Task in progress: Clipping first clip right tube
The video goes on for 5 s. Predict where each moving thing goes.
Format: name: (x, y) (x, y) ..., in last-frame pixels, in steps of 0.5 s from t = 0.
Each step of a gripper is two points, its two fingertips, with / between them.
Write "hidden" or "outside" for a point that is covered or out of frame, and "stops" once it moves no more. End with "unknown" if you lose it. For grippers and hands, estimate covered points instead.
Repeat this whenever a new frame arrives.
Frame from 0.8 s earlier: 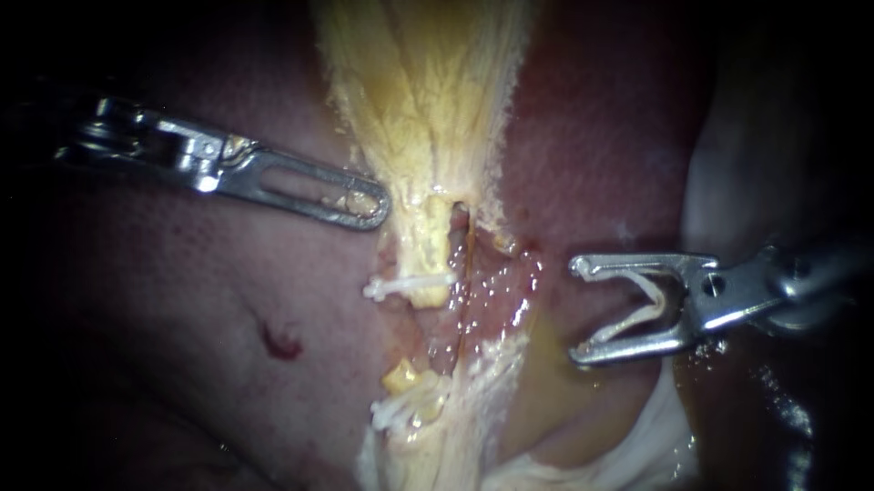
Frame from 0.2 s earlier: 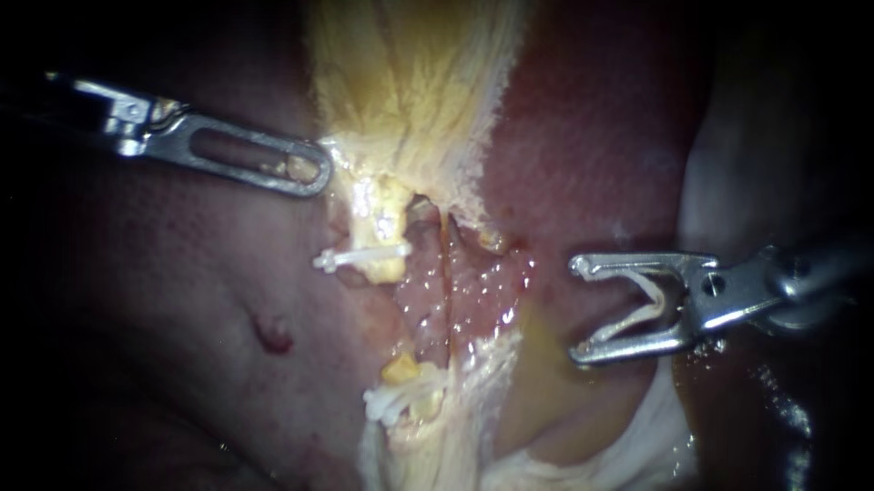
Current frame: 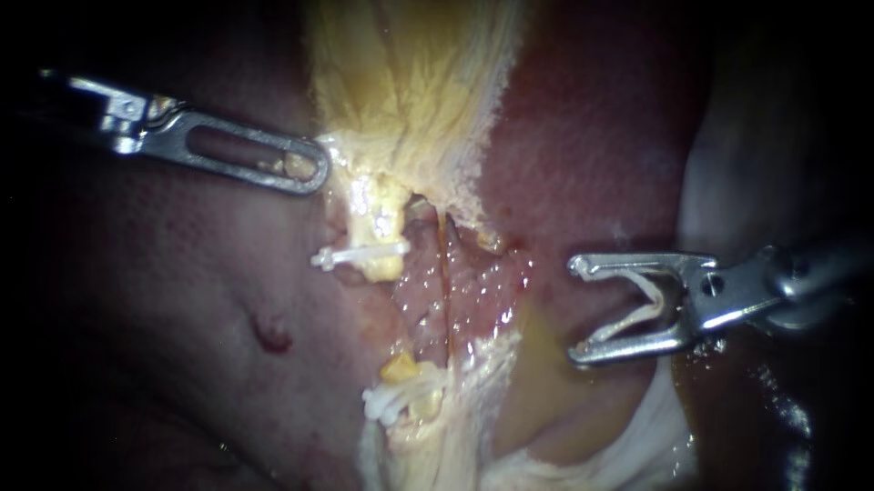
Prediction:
white surgical clip: (624, 308) (587, 311) (526, 340) (507, 346) (488, 351) (468, 357) (456, 364) (450, 380) (447, 398) stops
right gripper: (572, 266)/(572, 356) (535, 269)/(537, 357) (482, 304)/(479, 383) (461, 312)/(462, 389) (440, 320)/(446, 394) (419, 329)/(429, 400) (404, 341)/(417, 409) (396, 359)/(414, 428) (392, 380)/(415, 449) (395, 386)/(421, 453) (401, 386)/(420, 438)

